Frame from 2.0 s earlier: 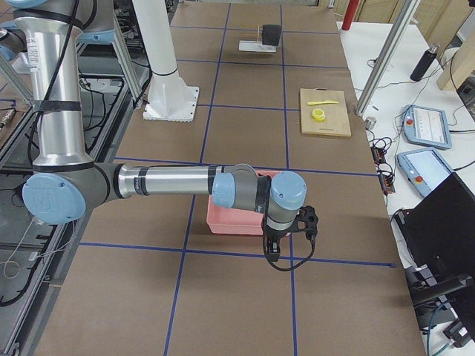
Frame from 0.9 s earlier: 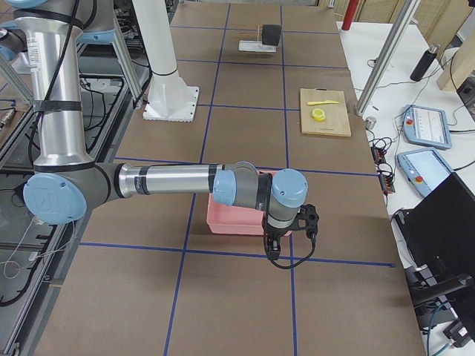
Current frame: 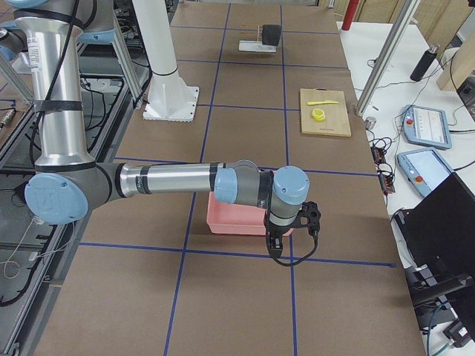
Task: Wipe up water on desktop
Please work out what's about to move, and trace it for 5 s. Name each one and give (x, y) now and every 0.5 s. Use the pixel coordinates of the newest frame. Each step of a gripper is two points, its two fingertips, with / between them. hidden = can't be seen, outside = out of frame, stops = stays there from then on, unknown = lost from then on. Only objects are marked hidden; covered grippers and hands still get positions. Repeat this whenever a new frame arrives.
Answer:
robot's left gripper: outside outside outside/(285, 0) (282, 11)/(285, 13) (278, 23)/(282, 25) (278, 26)/(280, 27) (277, 28)/(278, 28) (275, 28)/(276, 28) stops
robot's right gripper: (271, 224)/(272, 251) (272, 221)/(274, 248) (273, 220)/(276, 247) (275, 219)/(277, 246) (275, 218)/(277, 245) (275, 217)/(278, 244) stops

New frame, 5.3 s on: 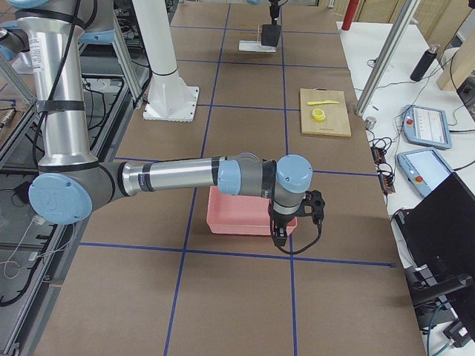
dark grey cloth: (271, 35) (271, 35) (271, 35) (271, 34) (272, 30) (273, 27) (277, 21) (286, 13) (295, 14) (299, 29) (302, 43)
robot's left gripper: (273, 27)/(275, 27) (273, 27)/(275, 28) (273, 28)/(274, 28) (273, 28)/(274, 28) (274, 27)/(274, 28) (275, 23)/(275, 23) (277, 12)/(277, 12) (288, 4)/(288, 4) (299, 2)/(300, 2) (304, 18)/(304, 18) (305, 33)/(305, 33)
robot's right gripper: (276, 214)/(277, 240) (276, 214)/(277, 240) (276, 214)/(277, 240) (276, 214)/(277, 240) (276, 213)/(277, 240) (276, 212)/(277, 239) (283, 204)/(285, 230) (294, 172)/(299, 197) (302, 133)/(312, 153) (297, 105)/(309, 121) (289, 92)/(301, 106)

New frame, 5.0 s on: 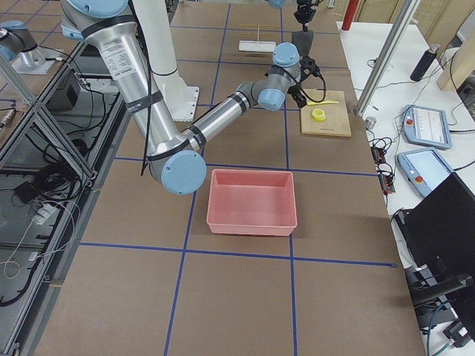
dark grey cloth: (302, 44) (297, 57) (292, 70) (288, 82) (288, 82) (288, 83) (287, 85) (285, 97) (288, 114) (291, 132) (286, 142)
robot's left gripper: (305, 33)/(305, 33) (303, 46)/(304, 46) (297, 61)/(298, 61) (291, 70)/(291, 70) (290, 72)/(291, 72) (291, 72)/(291, 72) (290, 72)/(292, 71) (285, 68)/(300, 66) (284, 53)/(292, 54) (286, 39)/(293, 43) (289, 27)/(296, 30)
robot's right gripper: (289, 92)/(300, 106) (281, 81)/(292, 93) (278, 76)/(290, 87) (276, 74)/(288, 84) (276, 76)/(285, 84) (279, 80)/(281, 82) (280, 81)/(280, 81) (279, 86)/(279, 86) (281, 104)/(281, 104) (290, 121)/(290, 121) (284, 142)/(284, 142)

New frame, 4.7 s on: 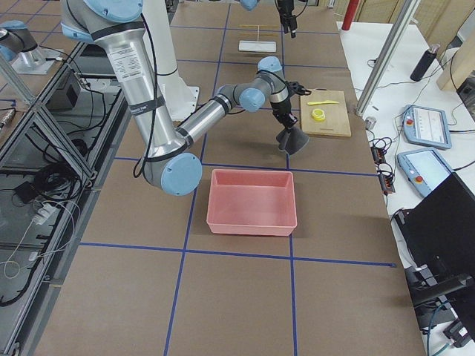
dark grey cloth: (292, 140) (280, 143) (268, 145) (253, 138) (246, 135) (242, 133) (237, 131) (251, 143) (265, 155) (259, 148) (252, 140)
robot's left gripper: (287, 34)/(293, 38) (289, 22)/(296, 26) (293, 10)/(298, 15) outside/(300, 4) outside stops
robot's right gripper: (289, 132)/(289, 132) (278, 145)/(279, 145) (261, 142)/(261, 142) (243, 131)/(244, 131) (227, 118)/(227, 118) (224, 113)/(224, 114) (243, 131)/(244, 131) (261, 147)/(262, 147) (274, 158)/(274, 158) (272, 152)/(272, 152) (250, 139)/(250, 139)

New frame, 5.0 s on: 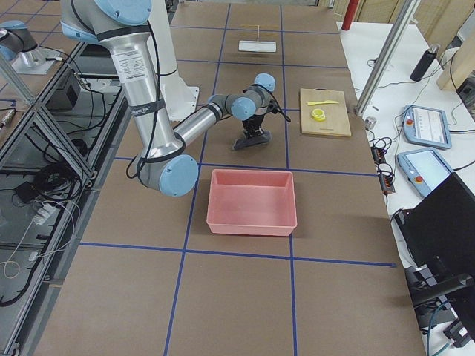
dark grey cloth: (252, 140) (236, 144) (229, 147) (245, 148) (260, 150) (272, 149) (280, 147) (287, 144) (275, 164) (259, 190) (252, 202)
robot's right gripper: (249, 138)/(249, 139) (225, 139)/(225, 140) (227, 146)/(228, 147) (247, 146)/(248, 146) (265, 147)/(265, 147) (283, 147)/(283, 148) (296, 129)/(297, 130) (287, 131)/(288, 131) (261, 165)/(261, 165) (252, 175)/(252, 176) (249, 176)/(251, 191)

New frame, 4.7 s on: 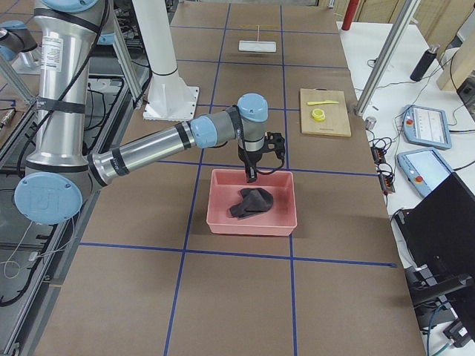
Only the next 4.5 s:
robot's right gripper: (248, 174)/(250, 181) (264, 175)/(266, 196) (272, 185)/(273, 207) (271, 204)/(272, 227) (268, 209)/(268, 233) (266, 213)/(264, 238) stops

